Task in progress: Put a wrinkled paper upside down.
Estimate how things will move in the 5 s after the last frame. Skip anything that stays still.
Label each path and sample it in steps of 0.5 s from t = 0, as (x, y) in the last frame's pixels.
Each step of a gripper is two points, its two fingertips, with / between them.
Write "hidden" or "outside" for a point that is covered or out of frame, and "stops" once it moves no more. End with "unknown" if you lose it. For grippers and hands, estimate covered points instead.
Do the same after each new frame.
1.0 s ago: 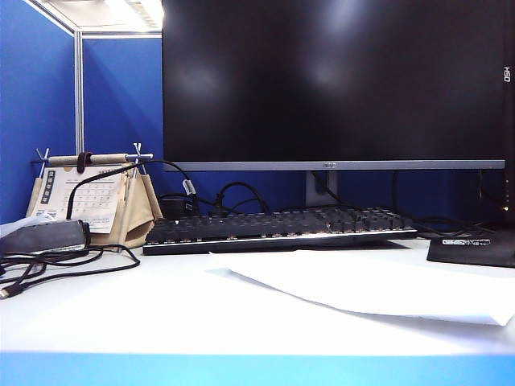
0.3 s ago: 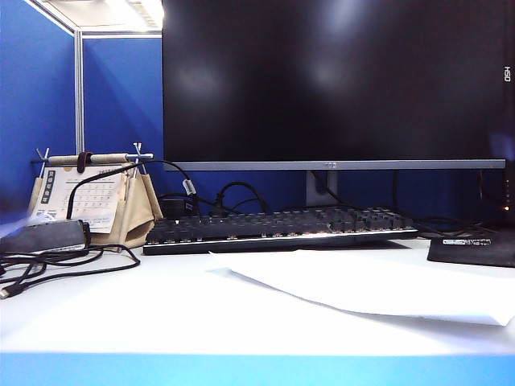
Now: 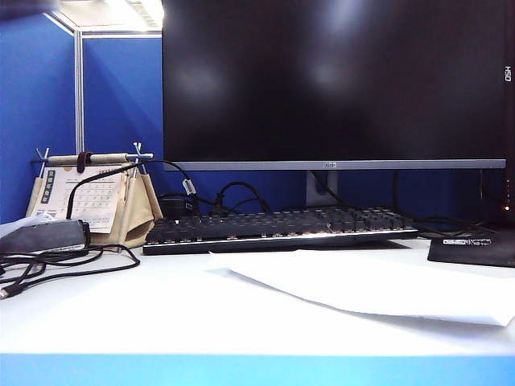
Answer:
wrinkled white paper sheet: (375, 283) (375, 283) (375, 283) (375, 283) (375, 283) (375, 283) (375, 284) (382, 287) (336, 283) (257, 158) (262, 92)
robot's left gripper: (55, 13)/(58, 0) (147, 138)/(190, 69) (210, 235)/(250, 174) (177, 240)/(230, 200) (193, 272)/(247, 234) (219, 273)/(272, 233) (233, 274)/(283, 235) (257, 272)/(258, 271) (245, 220)/(246, 219) (217, 47)/(218, 47) outside
robot's right gripper: outside (469, 9)/(481, 15) (464, 3)/(490, 17) (469, 15)/(496, 28) (470, 17)/(497, 30) (471, 22)/(498, 34) (472, 22)/(498, 35) (472, 22)/(498, 35) (478, 56)/(506, 71) (479, 11)/(506, 31) (479, 20)/(506, 40)

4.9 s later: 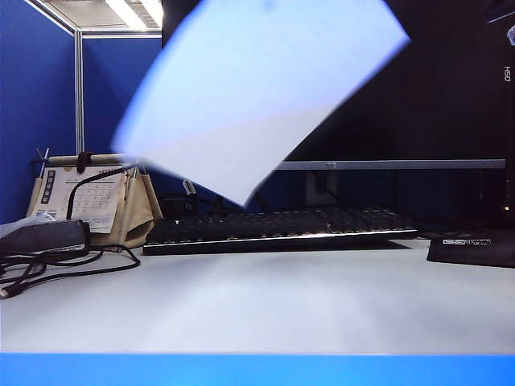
wrinkled white paper sheet: (254, 80) (325, 194) (373, 232) (357, 276) stops
robot's left gripper: outside (338, 183)/(339, 184) (391, 167)/(406, 171) (351, 176)/(417, 200) (261, 79)/(313, 54) outside outside outside outside (15, 260)/(16, 259) (3, 270)/(5, 270)
robot's right gripper: (479, 20)/(506, 40) outside/(507, 15) outside/(506, 8) outside/(510, 10) outside outside outside outside outside outside outside

